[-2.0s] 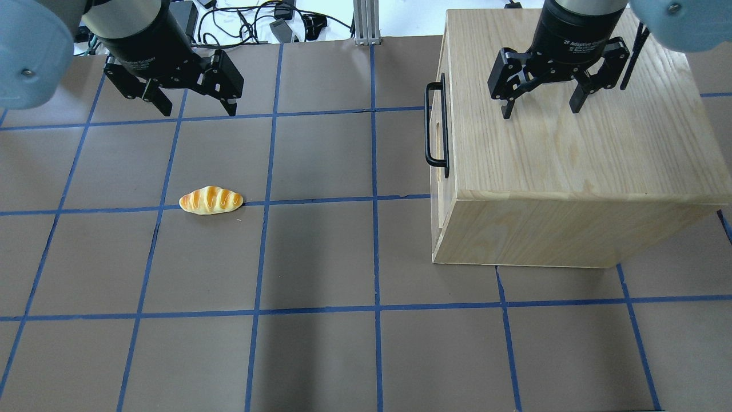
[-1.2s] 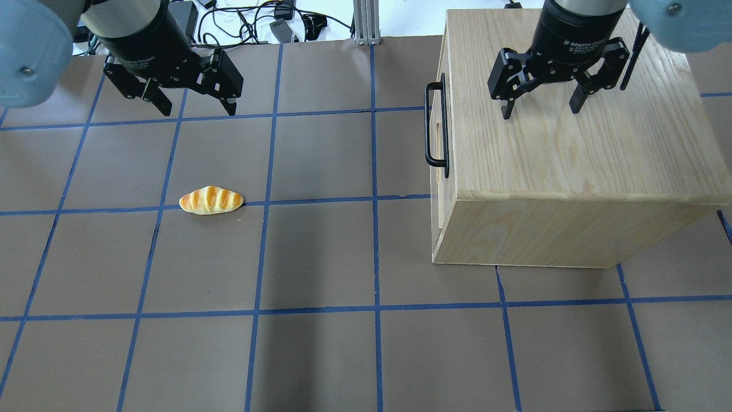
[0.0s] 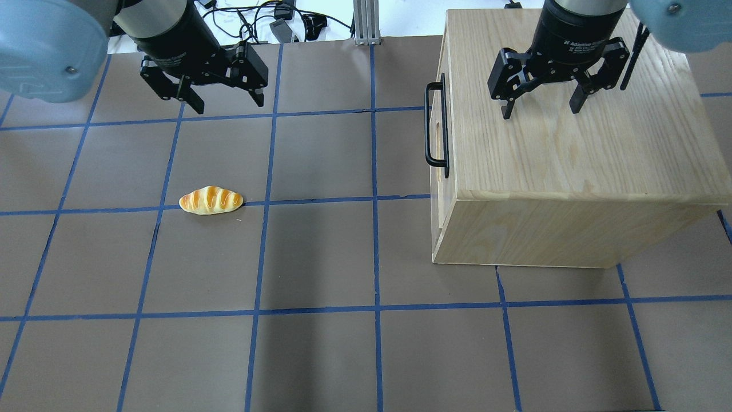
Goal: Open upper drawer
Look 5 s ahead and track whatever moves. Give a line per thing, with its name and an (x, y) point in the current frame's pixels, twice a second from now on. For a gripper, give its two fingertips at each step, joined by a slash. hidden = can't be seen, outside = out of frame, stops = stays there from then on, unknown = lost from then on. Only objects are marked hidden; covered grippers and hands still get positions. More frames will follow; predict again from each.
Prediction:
wooden upper drawer with black handle: (444, 126) (444, 126) (444, 126) (444, 126) (444, 126) (444, 126) (444, 126) (443, 126) (442, 126) (435, 126) (429, 125)
robot's left gripper: (205, 109)/(260, 102) (289, 103)/(338, 87) (346, 122)/(394, 104) (370, 130)/(418, 112) (382, 136)/(430, 119) (384, 140)/(431, 124) (387, 143)/(434, 128) (385, 146)/(432, 132) (381, 143)/(428, 132) (368, 136)/(415, 127) (345, 125)/(391, 115)

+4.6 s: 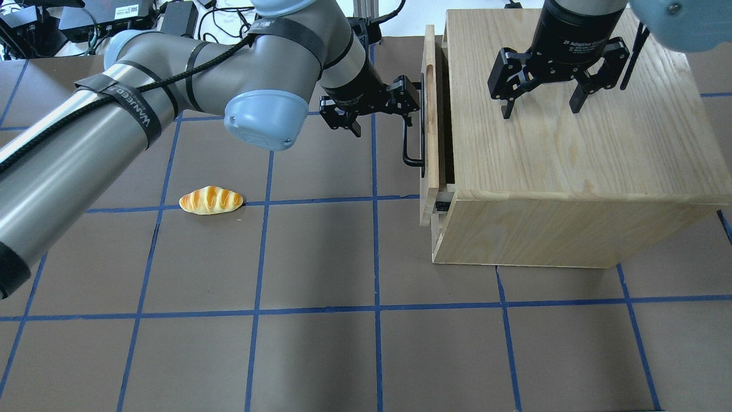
wooden upper drawer with black handle: (433, 126) (427, 125) (420, 125) (411, 125) (401, 125) (394, 125) stops
robot's left gripper: (362, 132)/(409, 123) (343, 124)/(389, 115) (332, 132)/(377, 123) (315, 130)/(359, 121) (297, 130)/(341, 121) (285, 132)/(329, 122) (270, 130)/(315, 119) (203, 121)/(255, 111) (117, 109)/(181, 104) (111, 109)/(176, 105) (126, 108)/(191, 106)

